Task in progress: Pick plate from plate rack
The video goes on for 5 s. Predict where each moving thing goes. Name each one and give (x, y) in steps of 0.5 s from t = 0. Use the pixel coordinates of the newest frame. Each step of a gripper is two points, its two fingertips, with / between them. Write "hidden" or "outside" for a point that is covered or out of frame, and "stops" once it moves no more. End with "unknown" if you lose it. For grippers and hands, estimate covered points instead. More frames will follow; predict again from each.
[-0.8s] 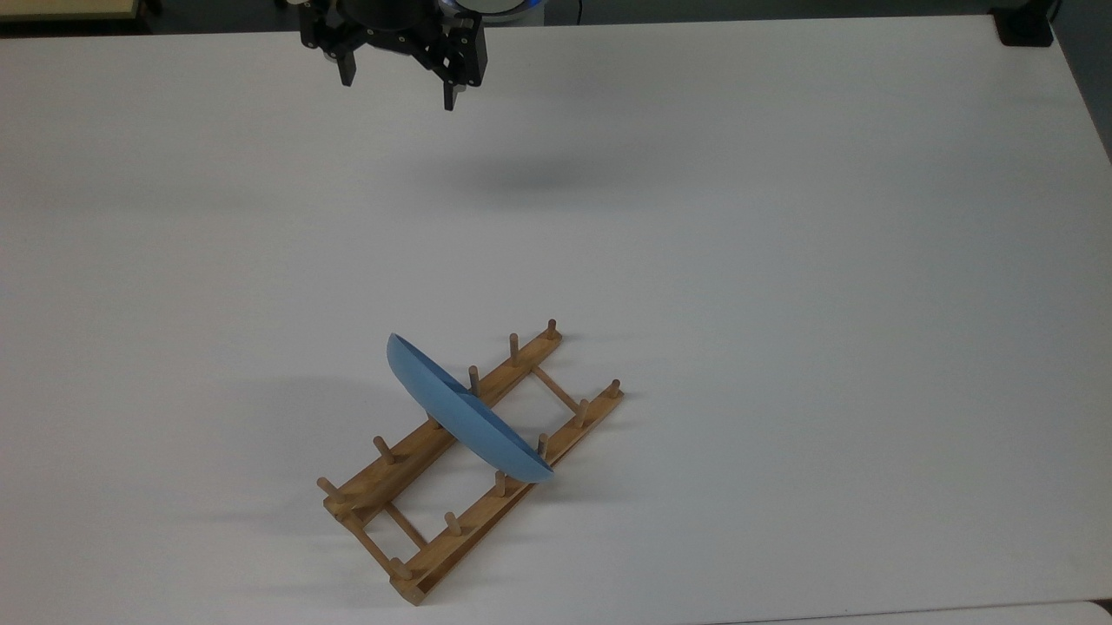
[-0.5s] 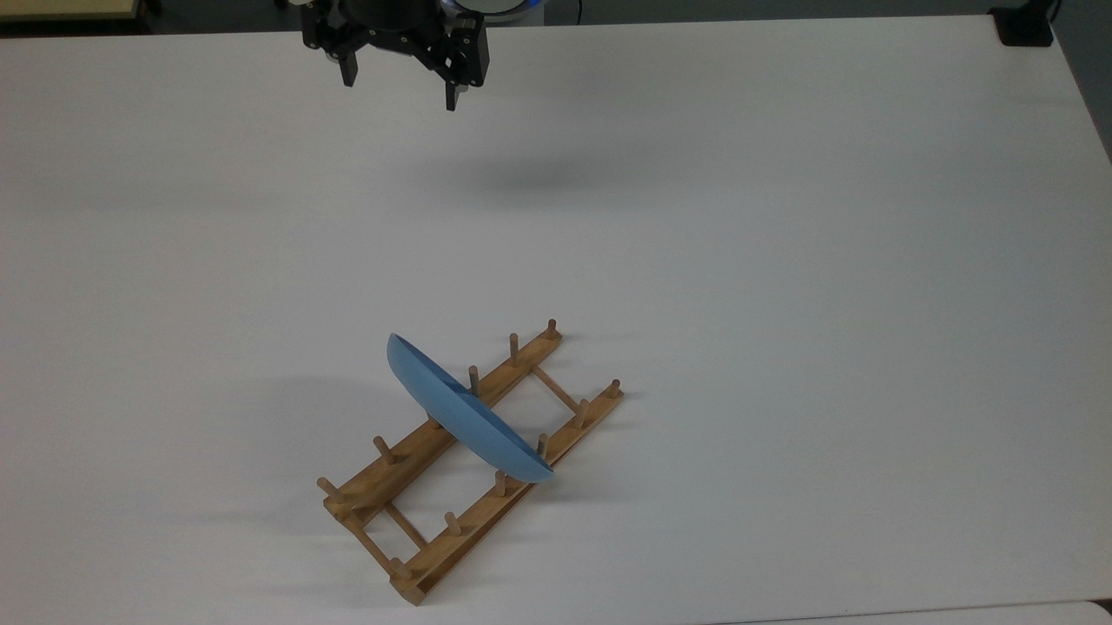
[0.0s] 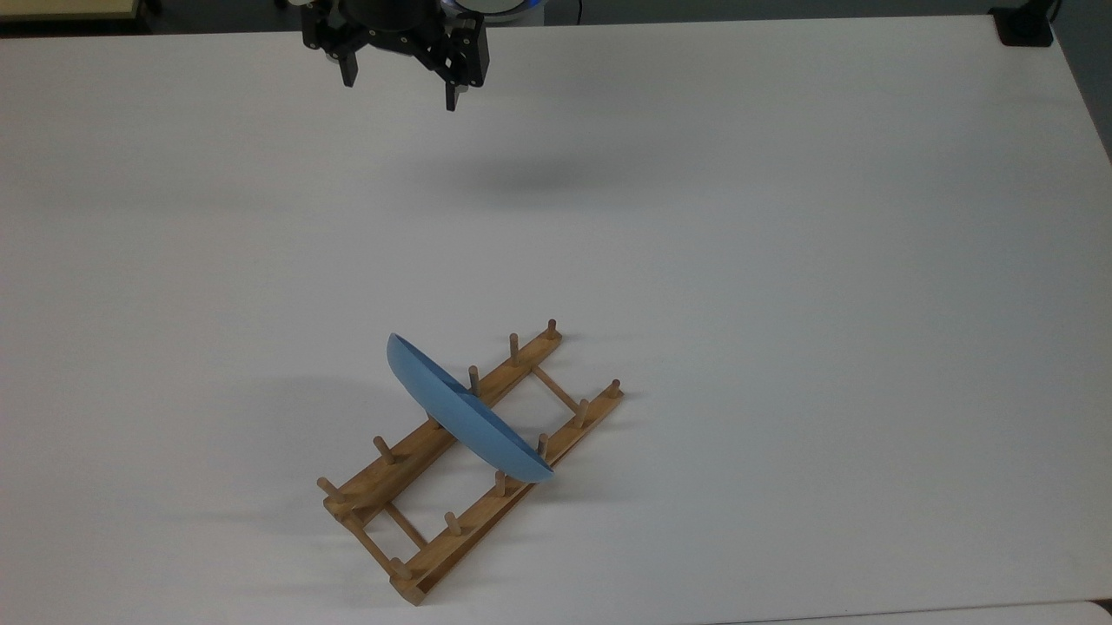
blue plate: (469, 408) (469, 408) (469, 408) (469, 408) (469, 408) (469, 408) (467, 412) (475, 396) (467, 372) (531, 305) (552, 226)
gripper: (355, 84)/(446, 105) (355, 104)/(448, 124) (331, 208)/(433, 228) (371, 312)/(452, 327) (368, 351)/(433, 365) (373, 361)/(419, 371) (385, 365)/(411, 370) (373, 348)/(382, 350) (355, 311)/(360, 313) (425, 290)/(429, 291) (465, 229)/(469, 228)

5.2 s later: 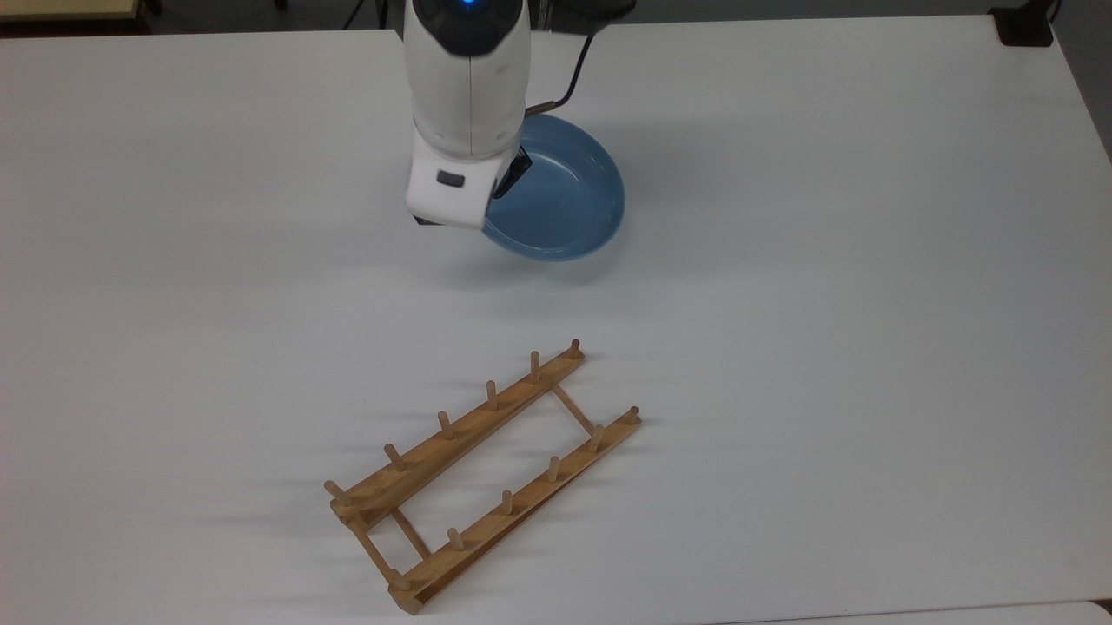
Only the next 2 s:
blue plate: (547, 187) (508, 164) (496, 179) stops
gripper: (468, 220)/(471, 219) (467, 222)/(469, 220) (461, 251)/(469, 236) (419, 250)/(473, 204) (384, 158)/(476, 155)

